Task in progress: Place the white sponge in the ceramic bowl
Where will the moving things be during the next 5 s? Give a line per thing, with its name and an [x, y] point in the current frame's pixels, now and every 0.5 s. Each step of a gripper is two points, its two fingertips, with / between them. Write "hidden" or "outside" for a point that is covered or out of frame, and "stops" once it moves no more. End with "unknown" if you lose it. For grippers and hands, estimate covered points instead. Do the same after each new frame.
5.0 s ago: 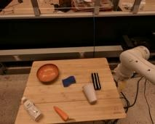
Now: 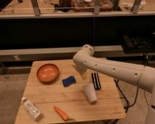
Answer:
robot's right gripper: [83, 77]/[73, 65] [81, 78]/[70, 67] [79, 79]/[67, 68] [78, 79]/[65, 70] [77, 79]/[64, 70] [76, 79]/[63, 71] [76, 80]/[63, 72] [75, 80]/[62, 72] [75, 80]/[62, 73] stops

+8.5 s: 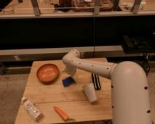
blue sponge: [69, 81] [69, 81] [69, 81] [69, 81] [68, 81] [67, 80] [66, 79] [65, 78] [63, 78] [62, 77] [61, 76]
robot's right gripper: [74, 80]/[62, 72] [74, 81]/[64, 72] [74, 82]/[65, 73] [74, 84]/[66, 73] [73, 85]/[66, 73] [73, 84]/[67, 75] [72, 83]/[68, 77] [70, 79]/[69, 77] [71, 77]/[70, 75] [67, 74]/[66, 72] [65, 73]/[64, 71]

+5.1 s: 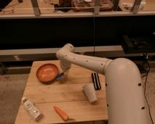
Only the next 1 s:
blue sponge: [61, 76] [59, 75] [56, 75]
robot's right gripper: [64, 73]/[63, 71] [62, 72]/[61, 70] [60, 71]/[60, 70]

